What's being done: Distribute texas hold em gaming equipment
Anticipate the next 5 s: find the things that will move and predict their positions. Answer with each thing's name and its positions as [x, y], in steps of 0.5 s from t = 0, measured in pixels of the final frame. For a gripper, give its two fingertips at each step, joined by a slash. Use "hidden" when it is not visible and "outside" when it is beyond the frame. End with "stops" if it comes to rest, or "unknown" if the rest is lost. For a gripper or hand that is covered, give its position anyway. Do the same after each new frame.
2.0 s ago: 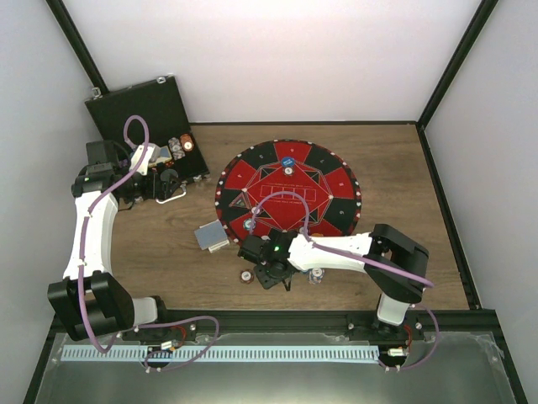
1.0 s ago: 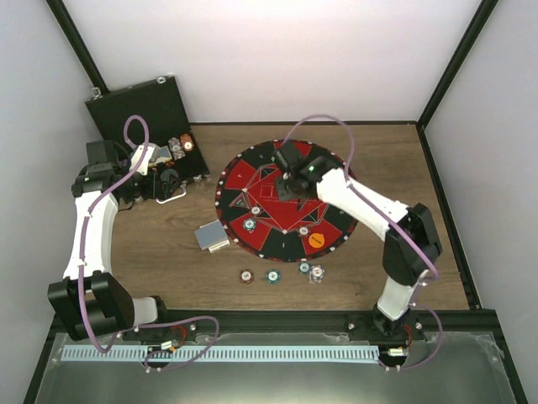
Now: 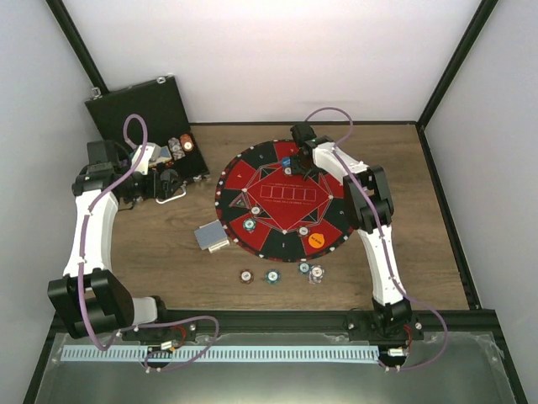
robot's right gripper: [298, 170]/[308, 169] [295, 167]/[317, 165] [264, 218]/[292, 209] [255, 269]/[282, 256] [261, 281]/[281, 271] [266, 280]/[279, 272] [268, 277]/[280, 270] [278, 256]/[290, 250] [312, 214]/[324, 213] [312, 218]/[324, 216] [314, 222]/[326, 221]

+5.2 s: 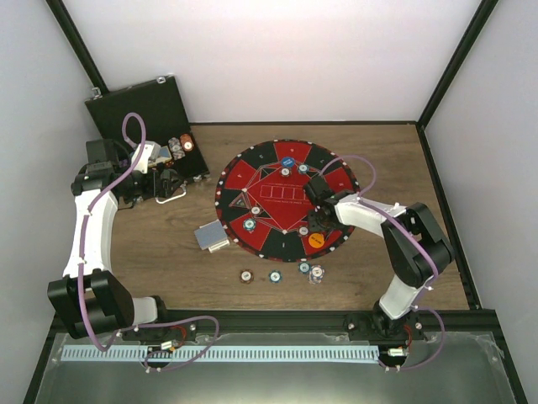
purple and white poker chip stack: [317, 272] [317, 272] [317, 272] hidden hidden hidden hidden hidden hidden hidden [264, 220]
robot's right gripper: [316, 225]/[328, 223] [311, 222]/[332, 219] [300, 241]/[327, 237] [305, 274]/[329, 270] [306, 274]/[324, 271] [309, 276]/[324, 273] [310, 272]/[323, 270] [283, 243]/[296, 239] [261, 223]/[272, 218] [258, 222]/[271, 217] [266, 219]/[284, 212]

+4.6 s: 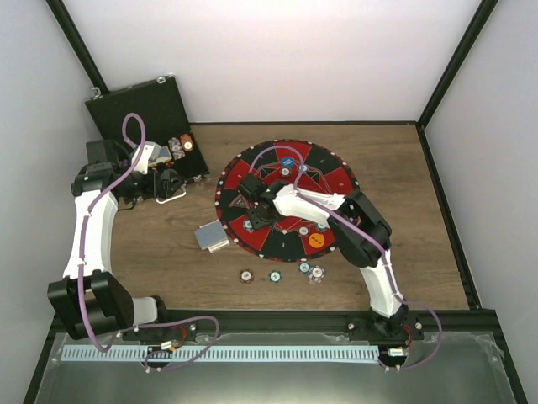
robot's right gripper: [257, 222]/[273, 215] [278, 225]/[301, 218] [305, 264]/[332, 258] [303, 270]/[326, 265] [304, 275]/[326, 270] [308, 275]/[324, 272] [309, 275]/[322, 272] [304, 263]/[317, 261] [284, 203]/[297, 201] [259, 171]/[269, 168] [267, 171]/[277, 168]

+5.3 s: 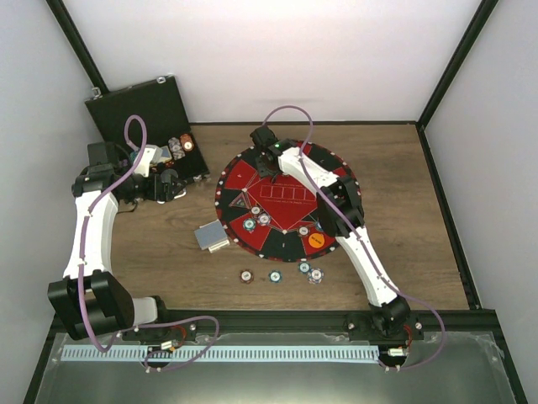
robot's left gripper: [161, 179]/[184, 184] [161, 179]/[184, 185] [161, 179]/[185, 185] [162, 180]/[185, 185] [162, 178]/[185, 184] [162, 178]/[185, 184] [162, 178]/[185, 184] [162, 178]/[185, 184] [162, 178]/[185, 184] [161, 177]/[184, 186] [163, 185]/[184, 195]
robot's right gripper: [266, 170]/[277, 167] [262, 166]/[279, 161] [272, 199]/[298, 192] [302, 267]/[331, 264] [303, 278]/[328, 276] [307, 278]/[322, 277] [307, 276]/[323, 275] [308, 275]/[321, 274] [308, 275]/[321, 274] [299, 245]/[312, 245] [312, 209]/[325, 209]

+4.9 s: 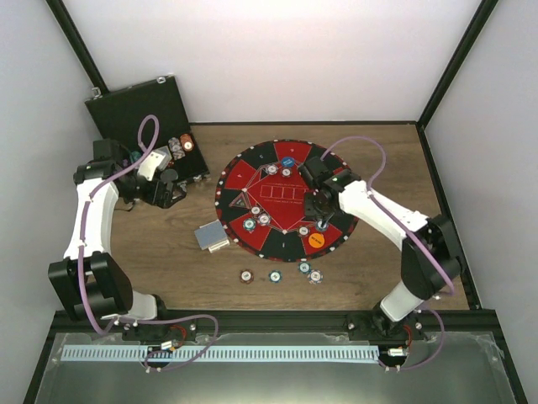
robot's left gripper: [163, 184]/[184, 195] [163, 187]/[184, 199] [164, 188]/[185, 200] [176, 208]/[193, 225] [196, 222]/[208, 246] [195, 222]/[206, 247] [197, 223]/[207, 249] [197, 224]/[207, 250] [196, 228]/[206, 253] stops
robot's right gripper: [312, 210]/[325, 210] [324, 211]/[337, 213] [331, 220]/[343, 222] [322, 201]/[347, 207] [278, 199]/[301, 202] [268, 212]/[290, 214] stops

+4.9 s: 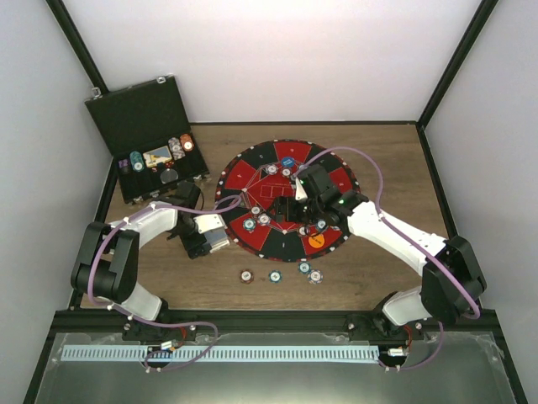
deck of blue-backed cards: [212, 236] [212, 236] [212, 236] [212, 236] [217, 232] [222, 232] [225, 236] [227, 240] stops
robot's left gripper: [195, 229]/[206, 253] [197, 231]/[205, 252] [199, 233]/[205, 249] [197, 232]/[203, 249] [203, 228]/[208, 245] [212, 231]/[216, 249] [216, 233]/[219, 251] [215, 228]/[220, 257] [224, 224]/[229, 256] [224, 233]/[227, 262] [225, 233]/[228, 257]
robot's right gripper: [267, 213]/[289, 214] [266, 215]/[286, 216] [265, 219]/[286, 220] [263, 221]/[283, 222] [248, 227]/[262, 231] [229, 239]/[239, 244] [225, 238]/[232, 243] [226, 239]/[227, 241] [225, 246]/[227, 247] [222, 243]/[223, 244] [221, 244]/[223, 245]

